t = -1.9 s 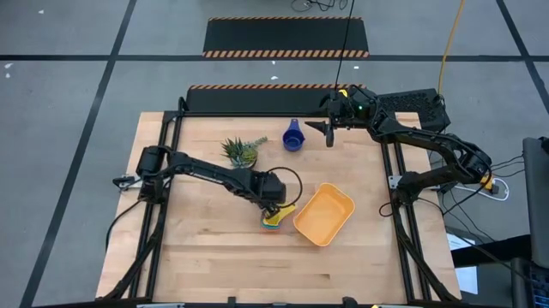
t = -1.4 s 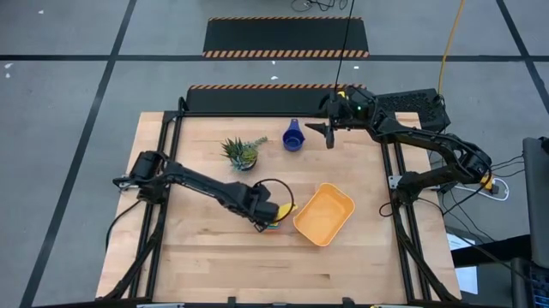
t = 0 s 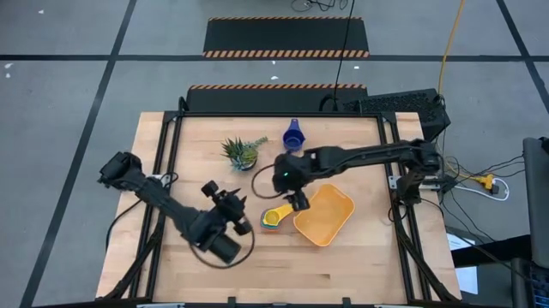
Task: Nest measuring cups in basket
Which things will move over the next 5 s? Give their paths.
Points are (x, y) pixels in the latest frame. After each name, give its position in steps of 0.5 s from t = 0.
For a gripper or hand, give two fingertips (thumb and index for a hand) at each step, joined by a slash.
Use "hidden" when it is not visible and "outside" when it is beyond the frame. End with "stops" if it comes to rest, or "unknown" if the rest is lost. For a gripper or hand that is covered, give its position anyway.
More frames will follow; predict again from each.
yellow measuring cup: (278, 215) hidden hidden hidden hidden hidden hidden hidden hidden (270, 198) (277, 186)
multicolored nested measuring cups: (273, 218) hidden hidden hidden hidden hidden hidden (262, 215) (261, 208) (262, 201) (269, 189)
robot's left gripper: (241, 188)/(246, 195) (234, 207)/(240, 214) (235, 213)/(240, 220) (237, 216)/(242, 223) (240, 219)/(245, 226) (240, 219)/(245, 226) (240, 221)/(245, 228) (240, 226)/(245, 234) (239, 231)/(244, 239) (239, 237)/(244, 244) (240, 237)/(244, 245)
robot's right gripper: (284, 198)/(280, 183) (282, 216)/(277, 201) (279, 219)/(274, 203) (284, 233)/(277, 218) (283, 235)/(276, 221) (280, 236)/(273, 221) (275, 231)/(271, 222) (277, 230)/(273, 221) (273, 220)/(270, 213) (273, 213)/(271, 209) (275, 200)/(272, 197)

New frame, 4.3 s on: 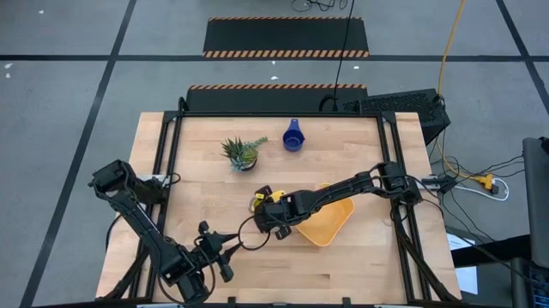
yellow measuring cup: (268, 200) (273, 194) (283, 175) (294, 142) (293, 127) (300, 132) hidden hidden (298, 139) stops
multicolored nested measuring cups: (261, 203) (265, 198) (274, 175) (287, 144) hidden hidden hidden hidden (294, 140) stops
orange plastic basket: (324, 214) (326, 213) (335, 209) stops
robot's right gripper: (273, 215)/(270, 209) (272, 208)/(269, 205) (275, 188)/(274, 184) (286, 157)/(284, 153) (293, 139)/(291, 135) (298, 146)/(296, 143) (298, 150)/(294, 143) (297, 151)/(292, 139) (311, 148)/(306, 136) (304, 149)/(299, 137) (302, 157)/(296, 145)

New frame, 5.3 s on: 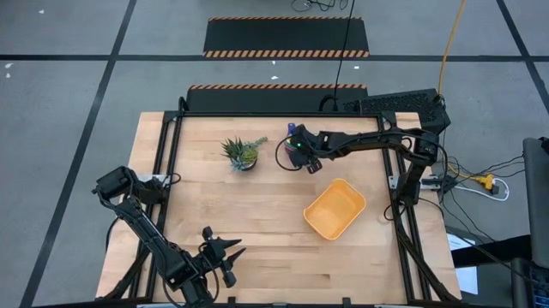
robot's left gripper: (242, 241)/(246, 249) (242, 241)/(246, 249) (242, 241)/(246, 249) (242, 242)/(246, 250) (247, 234)/(251, 241) (260, 162)/(265, 169) (251, 98)/(256, 103) (266, 104)/(270, 109) (273, 108)/(276, 111) (276, 114)/(277, 115) (274, 119)/(274, 119)
robot's right gripper: (297, 154)/(293, 143) (295, 149)/(294, 146) (294, 146)/(290, 137) (298, 141)/(294, 130) (305, 134)/(305, 120) (310, 133)/(313, 119) (310, 124)/(314, 113) (301, 121)/(306, 111) (300, 124)/(304, 113) (296, 126)/(299, 116) (295, 127)/(296, 123)

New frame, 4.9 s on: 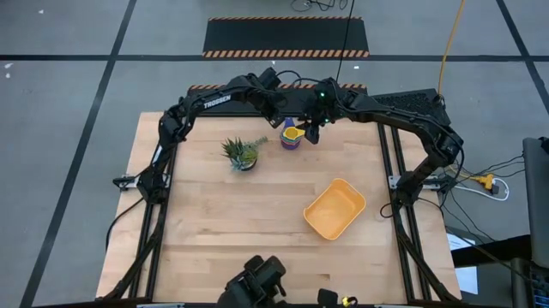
robot's left gripper: (276, 118)/(276, 118) (280, 120)/(280, 120) (279, 120)/(279, 120) (285, 125)/(285, 125) (284, 119)/(284, 119) (287, 117)/(287, 117) (284, 118)/(284, 118) (287, 117)/(287, 117) (291, 119)/(291, 119) (293, 121)/(293, 121) (293, 123)/(293, 123)
robot's right gripper: (295, 126)/(297, 120) (298, 125)/(298, 124) (297, 125)/(297, 125) (297, 126)/(297, 126) (303, 132)/(303, 132) (303, 142)/(303, 142) (300, 144)/(300, 144) (301, 139)/(301, 139) (301, 140)/(301, 140) (298, 137)/(298, 137) (297, 138)/(297, 138)

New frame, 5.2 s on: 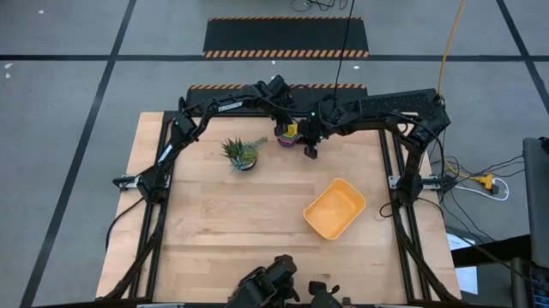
hand on the left: outside outside outside outside (262, 293)/(257, 274) (263, 294)/(260, 275) (265, 295)/(263, 276) (266, 295)/(264, 277) (265, 295)/(263, 277) (260, 295)/(257, 278) (255, 299)/(249, 285)
robot's left gripper: (292, 124)/(292, 124) (293, 125)/(293, 125) (294, 127)/(294, 127) (289, 120)/(289, 120) (286, 122)/(286, 122) (289, 131)/(289, 131) (289, 129)/(289, 129) (291, 130)/(291, 130) (291, 131)/(291, 131) (284, 129)/(284, 129) (269, 134)/(269, 134)
robot's right gripper: (295, 141)/(295, 141) (293, 140)/(293, 140) (292, 141)/(292, 141) (295, 145)/(295, 145) (294, 144)/(294, 144) (292, 141)/(292, 141) (296, 148)/(296, 148) (299, 142)/(299, 142) (297, 136)/(297, 136) (301, 139)/(301, 139) (305, 128)/(305, 128)

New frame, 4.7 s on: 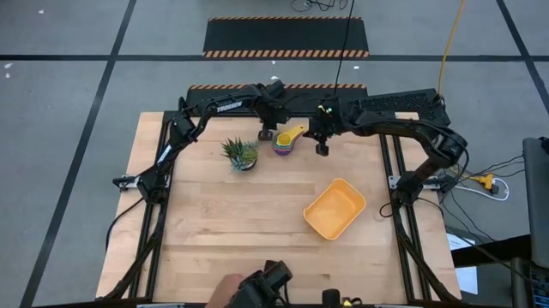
yellow measuring cup: (289, 135) (289, 135) (291, 135) (301, 137) (303, 138) (303, 138) (303, 138) (303, 137) (306, 138) stops
multicolored nested measuring cups: (286, 141) (286, 141) (287, 141) (298, 143) (299, 144) (299, 144) (299, 144) (300, 144) (303, 144) stops
dark blue measuring cup: (285, 145) (285, 145) (287, 145) (297, 146) (298, 147) (298, 147) (298, 147) (299, 147) (303, 148) stops
hand on the left: (257, 295)/(253, 279) (254, 302)/(247, 288) (259, 305)/(252, 292) (268, 305)/(262, 293) (269, 304)/(264, 293) (264, 300)/(260, 286) (273, 301)/(271, 288) (276, 303)/(275, 292) (276, 306)/(280, 298) (278, 306)/(284, 300) (279, 306)/(286, 303)
robot's left gripper: (276, 130)/(276, 130) (267, 140)/(267, 140) (274, 143)/(274, 143) (285, 143)/(285, 143) (283, 140)/(283, 140) (283, 123)/(283, 123) (291, 132)/(291, 132) (291, 134)/(291, 134) (294, 140)/(294, 140) (294, 140)/(294, 140) (297, 143)/(297, 143)
robot's right gripper: (302, 135)/(302, 135) (310, 123)/(310, 123) (315, 120)/(315, 120) (315, 120)/(315, 120) (315, 120)/(315, 120) (311, 129)/(311, 129) (309, 136)/(309, 136) (307, 143)/(307, 143) (309, 139)/(309, 139) stops

